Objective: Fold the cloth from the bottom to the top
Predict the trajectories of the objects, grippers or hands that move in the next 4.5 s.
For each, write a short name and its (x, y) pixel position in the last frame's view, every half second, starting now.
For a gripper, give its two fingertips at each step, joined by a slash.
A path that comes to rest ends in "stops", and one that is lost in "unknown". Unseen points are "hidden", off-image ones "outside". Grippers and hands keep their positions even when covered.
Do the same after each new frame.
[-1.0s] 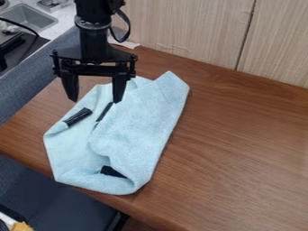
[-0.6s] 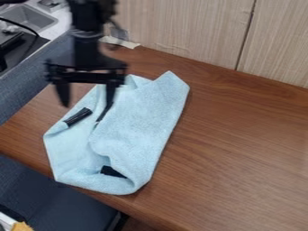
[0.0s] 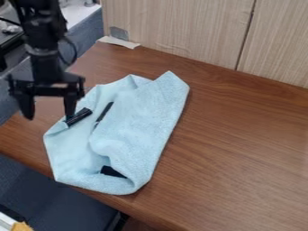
light blue cloth: (118, 134) (117, 133) (111, 131) (113, 130) (118, 131) (124, 131) (129, 131) (133, 129) stops
black robot gripper: (31, 120)/(69, 120) (37, 133)/(68, 133) (46, 131)/(62, 132) (66, 126)/(75, 127) (91, 119)/(99, 119) (117, 111)/(123, 112) (139, 117)/(144, 118) (150, 138)/(155, 140) (142, 134)/(154, 138) (127, 120)/(159, 127)

